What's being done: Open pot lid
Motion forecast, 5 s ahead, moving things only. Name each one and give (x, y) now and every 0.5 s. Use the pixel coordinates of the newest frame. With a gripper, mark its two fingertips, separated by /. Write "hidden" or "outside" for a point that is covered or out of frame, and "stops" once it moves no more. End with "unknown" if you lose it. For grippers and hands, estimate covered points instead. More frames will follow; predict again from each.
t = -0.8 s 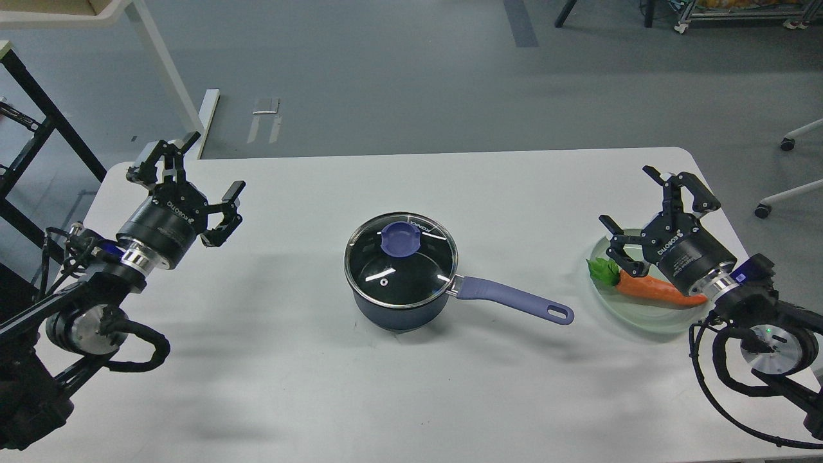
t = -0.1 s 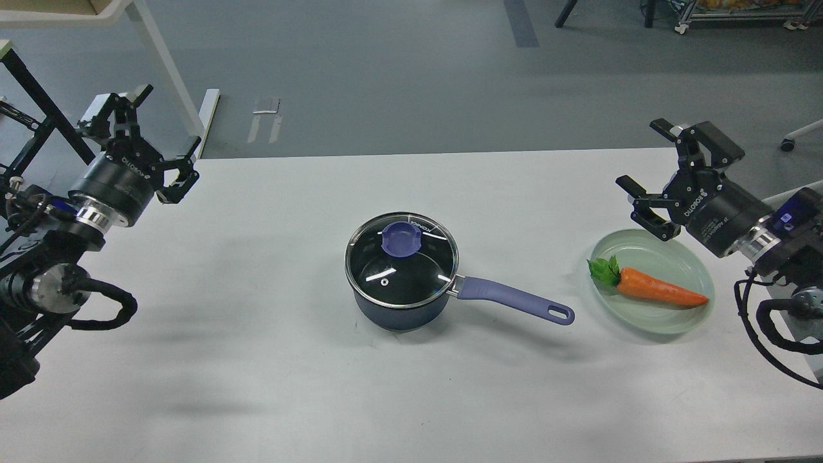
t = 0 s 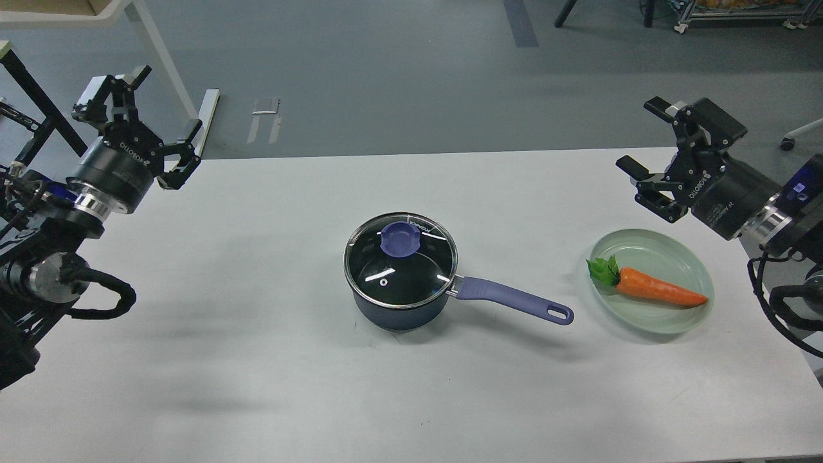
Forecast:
robot's left gripper: (141, 73)/(190, 122) (164, 56)/(212, 108) (171, 54)/(219, 106) (174, 55)/(221, 107) (180, 55)/(227, 107) (182, 55)/(229, 107) (336, 110)/(321, 131) (436, 232)/(414, 180) (433, 252)/(413, 200) (422, 265)/(402, 217) (421, 252)/(410, 227)
robot's right gripper: (649, 109)/(620, 163) (545, 190)/(567, 189) (508, 296)/(525, 252) (494, 313)/(508, 277) (506, 320)/(516, 292) (510, 313)/(516, 297) stops

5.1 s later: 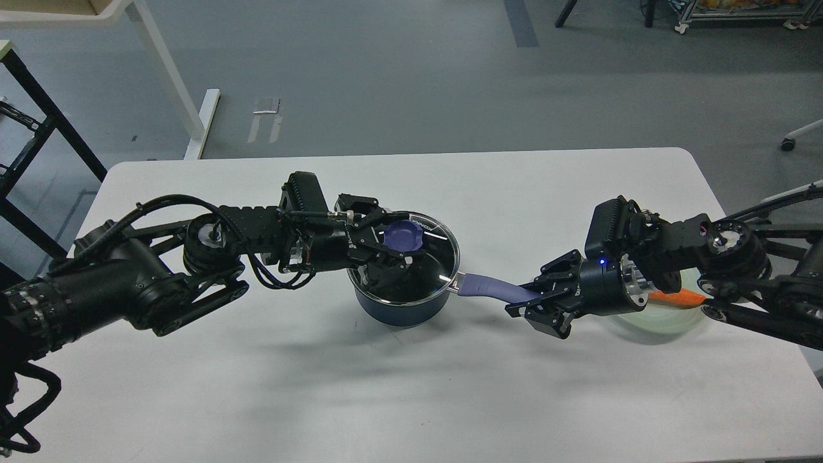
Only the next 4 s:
glass lid with purple knob: (404, 258) (381, 233) (264, 234) (223, 283) (217, 298) stops
robot's left gripper: (422, 249)/(413, 229) (394, 221)/(384, 199) (271, 224)/(257, 204) (229, 275)/(213, 256) (228, 292)/(199, 258) (241, 218)/(202, 199) (205, 81)/(213, 128) (191, 70)/(225, 120) (210, 81)/(243, 131)
robot's right gripper: (509, 312)/(515, 296) (510, 311)/(516, 295) (510, 311)/(516, 295) (511, 311)/(517, 294) (511, 311)/(517, 294) (511, 310)/(517, 294) (511, 311)/(518, 294) (514, 318)/(531, 276) (537, 151)/(563, 160)

